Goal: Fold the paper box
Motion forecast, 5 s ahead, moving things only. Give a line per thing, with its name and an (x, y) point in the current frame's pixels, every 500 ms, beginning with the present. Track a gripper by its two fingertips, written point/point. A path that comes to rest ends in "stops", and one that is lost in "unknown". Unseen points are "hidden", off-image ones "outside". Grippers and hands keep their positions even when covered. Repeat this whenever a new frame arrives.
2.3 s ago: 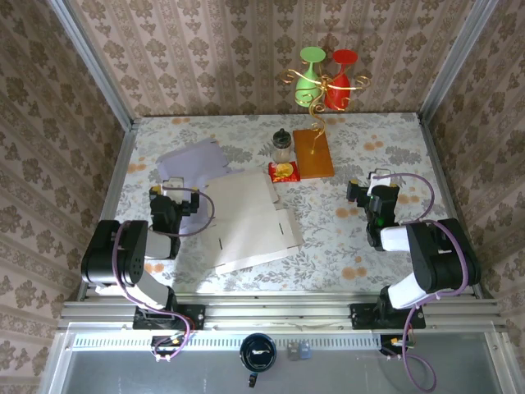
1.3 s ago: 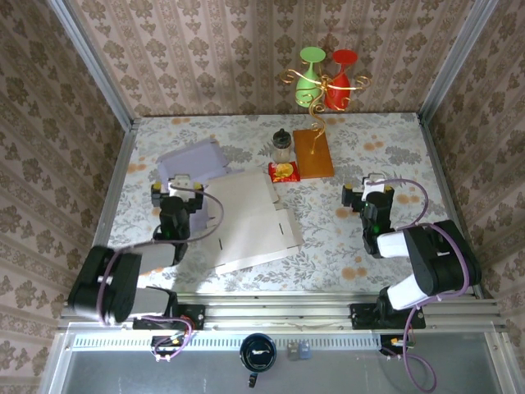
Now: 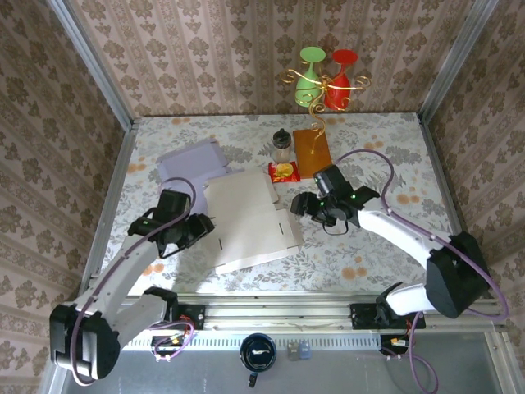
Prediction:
white paper box: (248, 221) (248, 221) (248, 221) (246, 219) (245, 219) (246, 220) (246, 220) (244, 219) (242, 217) (241, 209) (242, 205)
robot's left gripper: (200, 234)/(210, 227) (196, 240)/(202, 234) (198, 242)/(201, 238) (199, 244)/(201, 242) (199, 244)/(201, 242) (199, 243)/(201, 242) (198, 240)/(201, 238) (199, 240)/(201, 238) (198, 240)/(202, 236) (198, 216)/(216, 214) (236, 233)/(249, 253)
robot's right gripper: (295, 208)/(313, 215) (287, 207)/(302, 213) (281, 207)/(294, 213) (279, 207)/(290, 212) (288, 204)/(293, 208) (292, 206)/(302, 212) (275, 188)/(284, 194) (266, 187)/(274, 194) (269, 189)/(269, 189) (267, 172)/(267, 172) (268, 169)/(268, 169)

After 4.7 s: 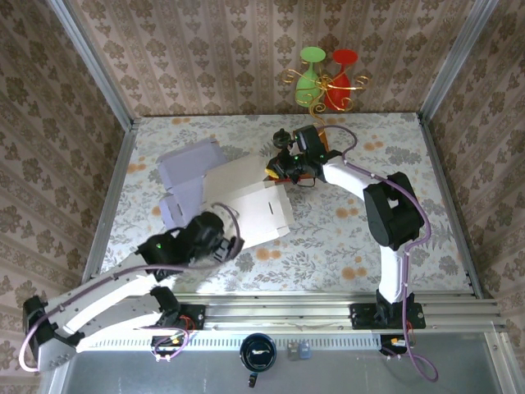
white paper box: (241, 205) (242, 205) (243, 204) (242, 201) (242, 196) (241, 189) (238, 178) (237, 171) (239, 169) (248, 173) (267, 185)
robot's left gripper: (219, 227)/(238, 238) (240, 230)/(251, 251) (243, 227)/(251, 248) (244, 220)/(248, 231) (245, 220)/(245, 220) (241, 205)/(241, 205) (231, 187)/(231, 187) (232, 189)/(233, 189) (220, 163)/(239, 184) (174, 155)/(209, 174) (198, 178)/(225, 200)
robot's right gripper: (267, 170)/(267, 170) (269, 171)/(270, 172) (272, 171)/(272, 172) (273, 169)/(274, 170) (276, 168)/(276, 168) (277, 164)/(282, 174) (283, 155)/(290, 176) (266, 153)/(269, 167) (263, 157)/(263, 158) (278, 155)/(278, 157) (306, 154)/(305, 156)

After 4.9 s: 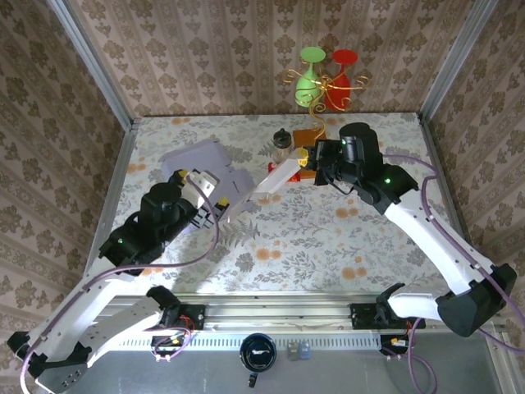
white paper box: (262, 185) (285, 185) (291, 184) (294, 183) (313, 181) (310, 179) (310, 191) (308, 194) (304, 198) (302, 206) (301, 212)
robot's left gripper: (194, 176)/(222, 197) (222, 189)/(244, 215) (245, 195)/(263, 219) (258, 194)/(263, 200) (267, 190)/(267, 191) (266, 197)/(266, 197) (266, 200)/(267, 200) (266, 199)/(267, 200) (265, 200)/(266, 201) (254, 196)/(271, 207) (250, 184)/(263, 181)
robot's right gripper: (300, 153)/(300, 154) (328, 153)/(328, 155) (334, 156)/(334, 157) (336, 158)/(336, 159) (364, 144)/(359, 170) (367, 142)/(369, 169) (310, 145)/(318, 163) (299, 152)/(304, 162) (299, 158)/(300, 160) (303, 172)/(303, 173) (307, 174)/(307, 175)

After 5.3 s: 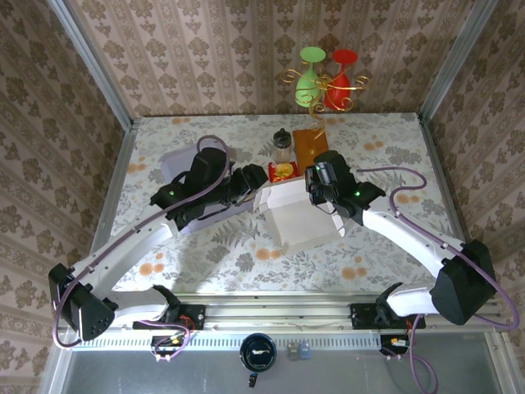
robot's left gripper: (255, 189)/(267, 178) (259, 198)/(266, 182) (259, 189)/(263, 179) (233, 194)/(240, 180) (224, 208)/(231, 204) (248, 214)/(256, 215) (258, 217)/(265, 220) (267, 216)/(272, 219) (268, 214)/(275, 219) (265, 210)/(272, 214) (265, 209)/(273, 212)
robot's right gripper: (307, 176)/(307, 176) (306, 178)/(306, 178) (306, 181)/(306, 181) (305, 181)/(306, 182) (296, 179)/(297, 180) (296, 176)/(296, 176) (294, 177)/(294, 178) (294, 177)/(294, 178) (293, 180)/(293, 180) stops

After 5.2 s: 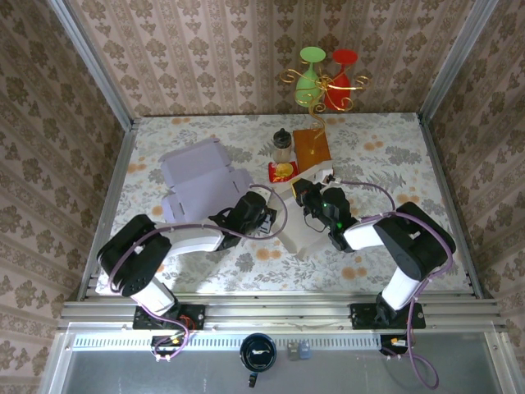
white paper box: (304, 211) (304, 212) (304, 212) (304, 213) (305, 215) (304, 214) (298, 204) (292, 194) (287, 187) (284, 186) (281, 185)
robot's left gripper: (265, 208)/(272, 211) (267, 206)/(271, 207) (268, 206)/(268, 206) (266, 205)/(267, 205) (266, 205)/(267, 205) (267, 200)/(267, 200) (263, 188)/(264, 188) (254, 185)/(255, 185) stops
robot's right gripper: (292, 182)/(292, 182) (293, 181)/(293, 181) (294, 181)/(294, 182) (294, 182)/(294, 183) (295, 183)/(295, 185) (330, 154)/(333, 173) (363, 156)/(371, 167) (350, 161)/(359, 173) (334, 155)/(339, 160) (320, 150)/(325, 153) (312, 155)/(319, 156)

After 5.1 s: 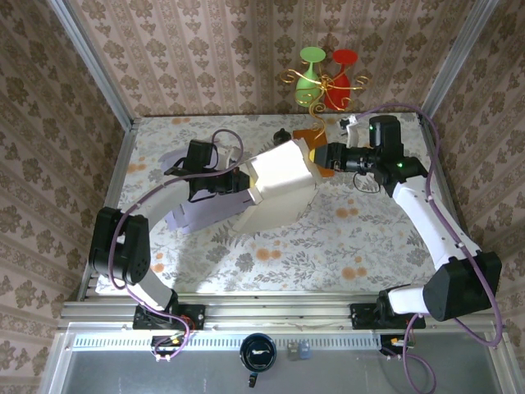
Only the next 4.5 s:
white paper box: (281, 185) (280, 186) (280, 186) (283, 185) (289, 184) (291, 183) (294, 182) (295, 183) stops
robot's right gripper: (310, 155)/(318, 156) (307, 160)/(316, 159) (303, 165)/(314, 162) (305, 164)/(311, 162) (319, 165)/(320, 164) (321, 163)/(322, 163) (326, 159)/(327, 158) (326, 159)/(327, 159) (325, 159)/(332, 156) (328, 163)/(329, 163)

